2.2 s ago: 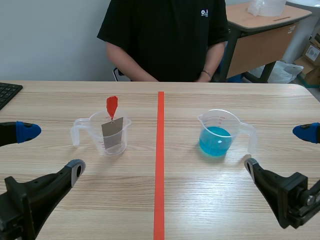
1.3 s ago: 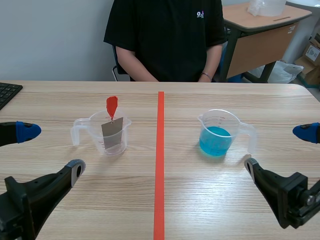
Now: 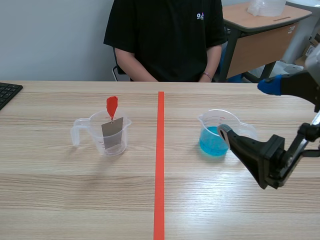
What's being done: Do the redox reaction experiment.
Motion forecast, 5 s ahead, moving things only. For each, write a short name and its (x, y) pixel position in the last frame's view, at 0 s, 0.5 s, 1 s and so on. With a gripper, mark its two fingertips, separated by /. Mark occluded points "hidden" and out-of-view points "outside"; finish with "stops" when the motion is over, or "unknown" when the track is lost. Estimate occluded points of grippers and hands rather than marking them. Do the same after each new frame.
metal plate with red clip: (113, 128) (113, 128) (113, 128) (113, 128) (113, 128) (114, 127) (115, 122) (112, 107) (109, 90) (126, 74) (170, 67)
robot's right gripper: (223, 130)/(260, 90) (177, 131)/(201, 89) (129, 131)/(152, 91) (102, 125)/(125, 85) (100, 115)/(114, 87) (109, 107)/(114, 98) (109, 100)/(109, 99) (100, 86)/(100, 85) (92, 56)/(93, 55) (112, 25)/(113, 24) (167, 6)/(168, 5)

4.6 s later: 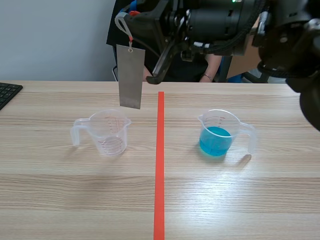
metal plate with red clip: (130, 71) (180, 65) (222, 63) (233, 71) (241, 74) stops
robot's left gripper: outside outside outside outside outside outside outside (80, 144)/(80, 144) (144, 117)/(144, 117) (175, 111)/(175, 111) (197, 102)/(197, 102)
robot's right gripper: (121, 22)/(122, 21) (180, 7)/(181, 6) (233, 10)/(233, 9) (243, 18)/(244, 18) (252, 22)/(252, 21) stops

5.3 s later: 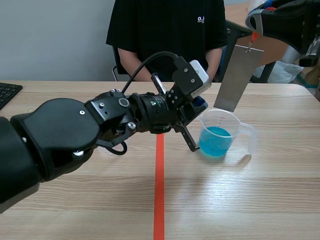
metal plate with red clip: (239, 73) (239, 73) (239, 73) (239, 73) (239, 73) (239, 73) (239, 74) (236, 84) (232, 96) (226, 109) (218, 119)
robot's left gripper: (203, 102)/(203, 102) (207, 100)/(207, 100) (207, 99)/(207, 99) (206, 100)/(206, 100) (196, 100)/(196, 100) (117, 93)/(117, 93) (7, 158)/(7, 158) outside outside outside outside
robot's right gripper: (252, 21)/(252, 20) (252, 21)/(252, 20) (252, 21)/(252, 20) (252, 21)/(252, 20) (252, 21)/(252, 20) (252, 21)/(252, 20) (252, 22)/(252, 21) (244, 35)/(245, 34) (242, 50)/(242, 49) (232, 75)/(232, 75) (220, 87)/(220, 86)

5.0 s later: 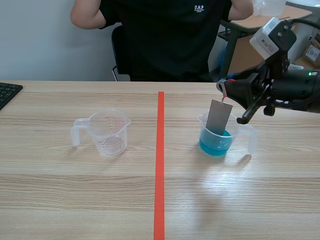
metal plate with red clip: (218, 119) (218, 119) (218, 119) (219, 119) (228, 103) (235, 90) (237, 82) (239, 73) (240, 68) stops
robot's left gripper: outside outside outside outside outside outside outside outside (0, 161)/(0, 161) (74, 115)/(74, 115) (147, 107)/(147, 107)
robot's right gripper: (220, 87)/(220, 86) (220, 87)/(220, 86) (220, 87)/(220, 86) (220, 87)/(221, 87) (235, 69)/(235, 68) (243, 41)/(244, 41) (252, 18)/(252, 18) (255, 9)/(255, 8) stops

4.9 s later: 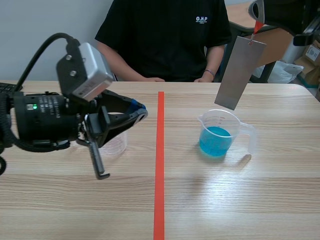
metal plate with red clip: (241, 68) (241, 68) (241, 68) (241, 68) (241, 68) (241, 68) (241, 68) (241, 68) (241, 68) (240, 72) (237, 84)
robot's left gripper: (140, 109)/(140, 109) (159, 99)/(159, 99) (188, 102)/(188, 102) (207, 91)/(207, 91) (201, 96)/(201, 96) (204, 96)/(204, 96) (205, 97)/(205, 97) (204, 97)/(204, 97) (150, 104)/(150, 104) (32, 164)/(32, 164) outside
robot's right gripper: (254, 9)/(255, 9) (255, 9)/(255, 9) (255, 9)/(255, 9) (255, 9)/(255, 9) (255, 9)/(255, 9) (255, 9)/(255, 9) (255, 9)/(255, 9) (255, 9)/(255, 9) (255, 9)/(255, 9) (254, 17)/(254, 16) (245, 35)/(246, 34)

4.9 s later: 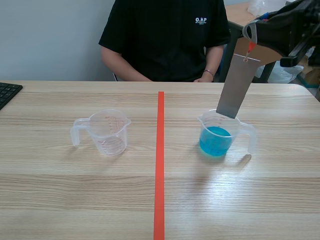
metal plate with red clip: (238, 81) (232, 96) (226, 110) (222, 119) (222, 119) (222, 118) (222, 117) (222, 114) (224, 101) (230, 84) (234, 73)
robot's right gripper: (248, 31)/(249, 30) (240, 50)/(240, 50) (230, 76)/(230, 76) (222, 84)/(223, 83) (222, 84)/(223, 84) (222, 84)/(223, 84) (222, 84)/(223, 84) (221, 83)/(221, 82) (227, 60)/(228, 59) (237, 34)/(237, 34) (246, 12)/(247, 11)

